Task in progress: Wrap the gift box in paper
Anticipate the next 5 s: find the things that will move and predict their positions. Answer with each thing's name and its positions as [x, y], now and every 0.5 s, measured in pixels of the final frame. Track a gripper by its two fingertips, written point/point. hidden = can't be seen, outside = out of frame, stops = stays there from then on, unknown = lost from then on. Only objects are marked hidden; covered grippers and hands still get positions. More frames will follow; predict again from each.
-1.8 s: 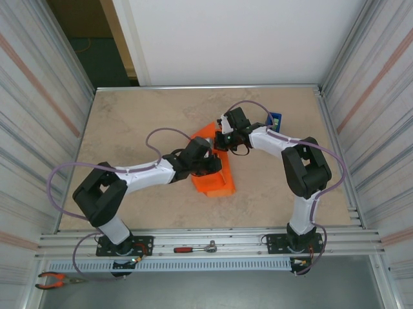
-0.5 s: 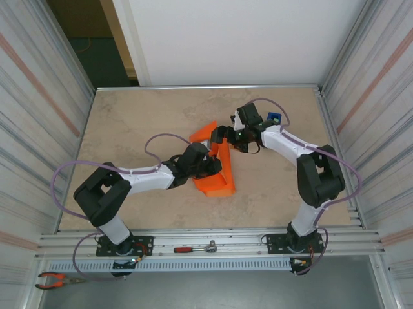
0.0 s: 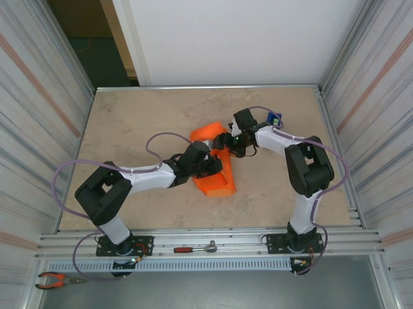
robot's left gripper: [222, 166]/[222, 166] [221, 164]/[230, 163] [189, 148]/[199, 146] [189, 159]/[200, 158] [191, 164]/[203, 163] stops
robot's right gripper: [215, 148]/[227, 153] [218, 148]/[226, 152] [219, 149]/[226, 152] [218, 150]/[225, 153] [218, 150]/[225, 153] [217, 149]/[227, 154] [258, 124]/[267, 134] [279, 129]/[283, 137] [275, 132]/[278, 137] [274, 132]/[275, 135] [274, 133]/[274, 133]

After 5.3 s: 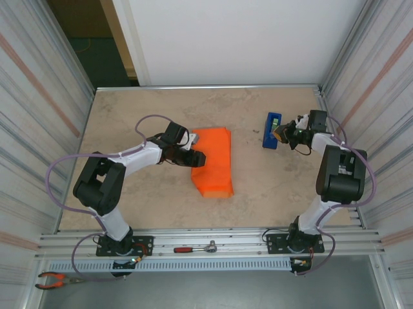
piece of clear tape: [272, 135] [271, 140] [269, 144] [265, 150] [250, 139] [234, 145] [227, 149] stops
robot's right gripper: [274, 132]/[274, 132] [273, 137]/[273, 137] [271, 146]/[271, 146] [265, 149]/[265, 149] [252, 137]/[252, 137] [228, 144]/[228, 144] [228, 152]/[228, 152] [227, 151]/[227, 151] [229, 151]/[229, 151] stops

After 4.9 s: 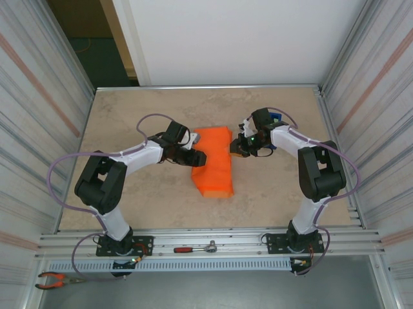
robot's left gripper: [195, 162]/[205, 163] [196, 161]/[206, 163] [196, 161]/[206, 163] [196, 161]/[206, 163] [196, 161]/[206, 163] [196, 161]/[206, 163] [196, 161]/[206, 162] [188, 152]/[199, 153] [181, 173]/[194, 173] [186, 200]/[203, 207] [195, 186]/[213, 192]
robot's right gripper: [229, 152]/[231, 153] [230, 151]/[233, 153] [231, 155]/[236, 158] [232, 155]/[236, 157] [235, 155]/[240, 158] [232, 157]/[237, 160] [233, 159]/[237, 161] [238, 162]/[241, 164] [225, 155]/[238, 161] [220, 160]/[234, 166] [221, 162]/[234, 167]

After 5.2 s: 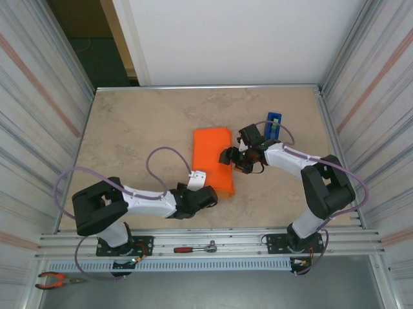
robot's left gripper: [187, 185]/[206, 190] [163, 192]/[183, 194] [175, 190]/[194, 194] [195, 184]/[213, 190] [177, 185]/[196, 186] [167, 190]/[187, 189] [156, 177]/[176, 175] [171, 154]/[190, 154] [182, 150]/[199, 152] [182, 161]/[198, 162] [183, 172]/[201, 173]
robot's right gripper: [222, 161]/[234, 167] [223, 161]/[235, 166] [223, 161]/[235, 166] [222, 162]/[234, 167] [222, 162]/[234, 166] [222, 162]/[233, 166] [231, 149]/[242, 155] [226, 146]/[227, 147] [225, 145]/[227, 147] [223, 155]/[235, 161] [226, 162]/[234, 167]

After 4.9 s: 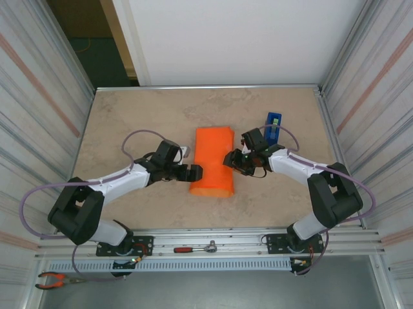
robot's left gripper: [183, 172]/[201, 173] [179, 138]/[196, 134] [187, 137]/[204, 131] [197, 136]/[212, 132] [184, 146]/[200, 143] [188, 165]/[205, 169] [187, 173]/[204, 178] stops
robot's right gripper: [226, 163]/[234, 168] [233, 153]/[244, 161] [233, 157]/[245, 165] [228, 159]/[243, 168] [228, 163]/[244, 170] [224, 171]/[241, 175] [224, 179]/[241, 183] [223, 179]/[240, 182] [227, 177]/[240, 180] [228, 179]/[235, 181] [223, 179]/[234, 182]

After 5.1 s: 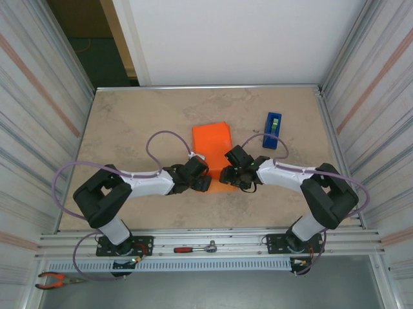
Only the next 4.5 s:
robot's left gripper: [187, 173]/[206, 180] [188, 173]/[207, 180] [192, 176]/[205, 177] [197, 180]/[200, 180] [196, 179]/[197, 179] [190, 177]/[203, 178] [187, 175]/[206, 179] [185, 173]/[206, 178] [184, 175]/[206, 179] [184, 177]/[205, 180]
robot's right gripper: [224, 179]/[236, 182] [231, 177]/[234, 178] [232, 177]/[232, 177] [229, 179]/[229, 179] [224, 178]/[232, 181] [225, 176]/[240, 180] [224, 176]/[239, 181] [223, 174]/[244, 179] [223, 175]/[244, 180] [227, 179]/[242, 183]

